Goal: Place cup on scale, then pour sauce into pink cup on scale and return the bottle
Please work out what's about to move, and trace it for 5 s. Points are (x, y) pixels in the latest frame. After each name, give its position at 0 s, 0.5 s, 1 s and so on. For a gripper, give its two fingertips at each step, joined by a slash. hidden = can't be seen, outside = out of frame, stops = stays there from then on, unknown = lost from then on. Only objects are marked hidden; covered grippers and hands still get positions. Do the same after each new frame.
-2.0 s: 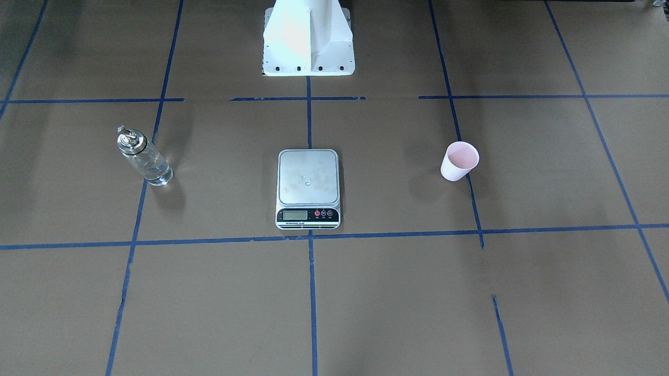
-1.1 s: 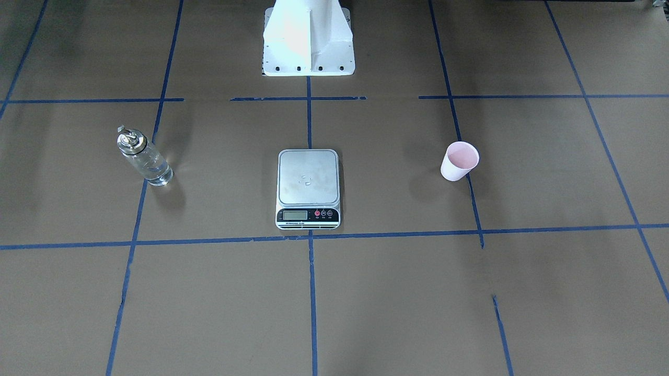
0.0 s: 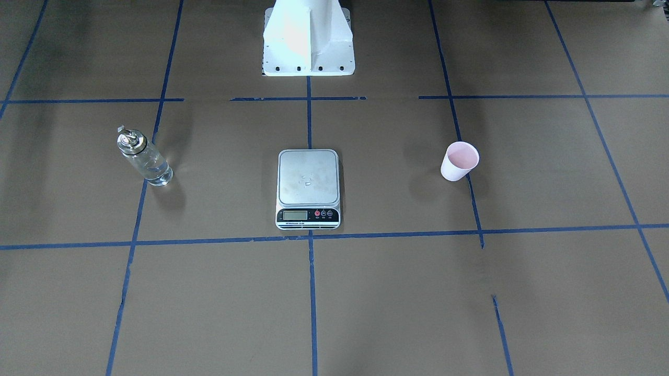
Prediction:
pink cup: (459, 161) (459, 161) (459, 161) (459, 161) (459, 161) (459, 161) (454, 159) (438, 152) (383, 157) (340, 164) (314, 172)
robot's left gripper: outside outside (647, 169)/(608, 155) (545, 159)/(520, 155) (493, 156)/(473, 155) (487, 156)/(470, 156) (473, 155)/(473, 155) (458, 149)/(457, 149) (402, 145)/(401, 145) (340, 167)/(340, 167) (325, 169)/(324, 169)

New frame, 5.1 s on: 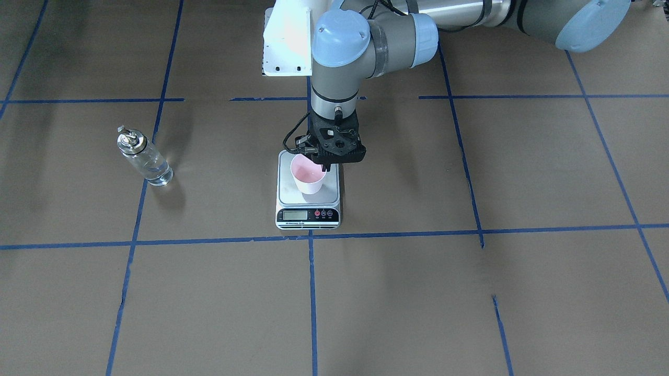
robot's left gripper: (325, 169)/(324, 169) (323, 168)/(322, 168) (328, 168)/(318, 168) (362, 163)/(332, 160) (484, 159)/(438, 150) outside/(635, 155) outside stops
robot's right gripper: outside outside outside outside outside (38, 113)/outside (97, 88)/(58, 103) (125, 94)/(83, 103) (154, 112)/(113, 117) (166, 131)/(127, 135) (175, 147)/(139, 151)

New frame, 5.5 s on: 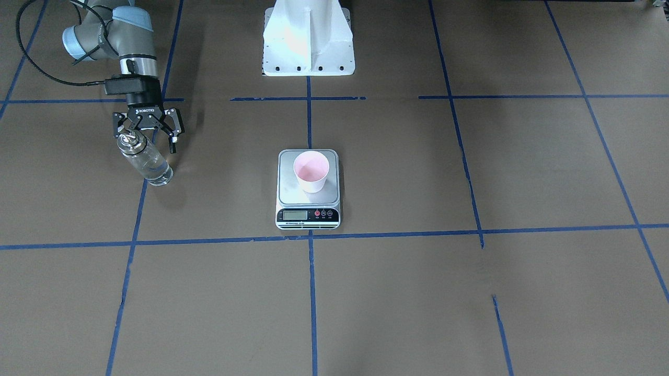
clear glass bottle with metal spout: (145, 157) (145, 157) (145, 157) (145, 157) (145, 157) (145, 157) (145, 156) (149, 152) (168, 142) (187, 132) (196, 140)
robot's right gripper: (173, 153)/(136, 157) (170, 161)/(132, 164) (172, 163)/(134, 166) (170, 165)/(131, 168) (167, 168)/(133, 170) (163, 170)/(135, 172) (164, 169)/(136, 171) (165, 165)/(136, 167) (168, 154)/(135, 155) (202, 149)/(170, 150) (220, 149)/(188, 150)

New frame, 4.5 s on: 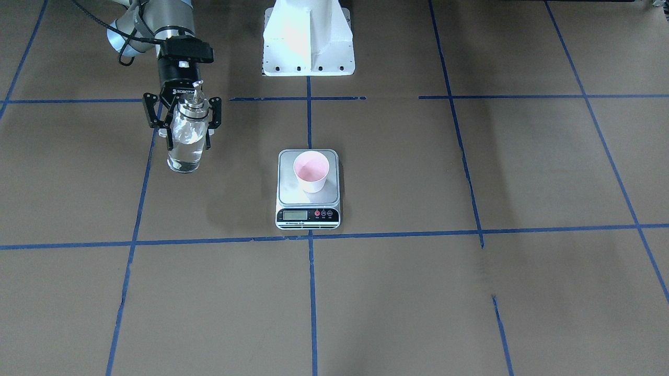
clear glass bottle with metal spout: (188, 132) (196, 141) (204, 150) (212, 160) (217, 172) (225, 167) (230, 164) (234, 164) (239, 168) stops
robot's right gripper: (205, 149)/(173, 150) (220, 150)/(189, 151) (225, 166)/(196, 163) (220, 176)/(194, 170) (221, 188)/(199, 181) (226, 183)/(208, 173) (227, 179)/(215, 168) (230, 179)/(222, 166) (239, 186)/(234, 174) stops

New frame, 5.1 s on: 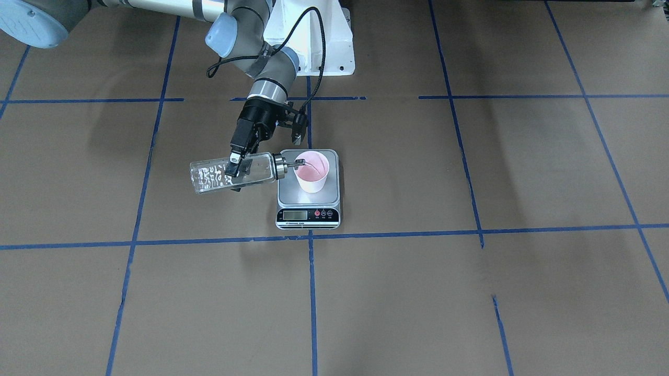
clear glass bottle with metal spout: (241, 171) (240, 172) (239, 172) (239, 171) (240, 162) (241, 153) (237, 145) (223, 137) (209, 130) (185, 139) (161, 147)
robot's right gripper: (235, 188)/(231, 175) (234, 189)/(230, 176) (233, 189)/(229, 176) (234, 189)/(229, 175) (235, 186)/(224, 172) (237, 170)/(219, 158) (250, 162)/(223, 156) (248, 145)/(216, 147) (231, 144)/(200, 149) (208, 154)/(179, 157) (183, 161)/(154, 163)

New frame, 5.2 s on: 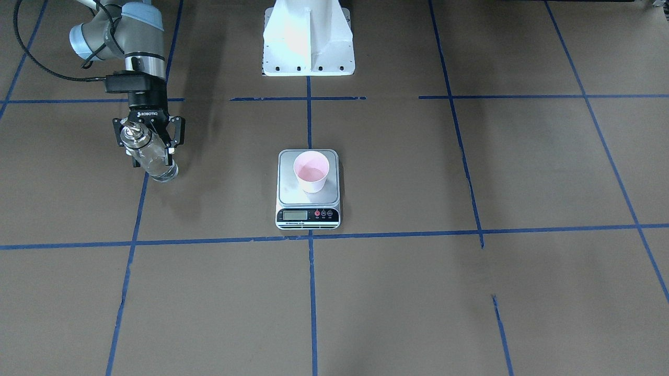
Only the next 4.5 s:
robot's right gripper: (169, 165)/(141, 167) (159, 173)/(132, 174) (159, 173)/(131, 175) (160, 173)/(132, 175) (166, 169)/(126, 172) (165, 168)/(125, 170) (169, 161)/(129, 163) (164, 147)/(125, 151) (151, 139)/(112, 144) (126, 138)/(87, 144)

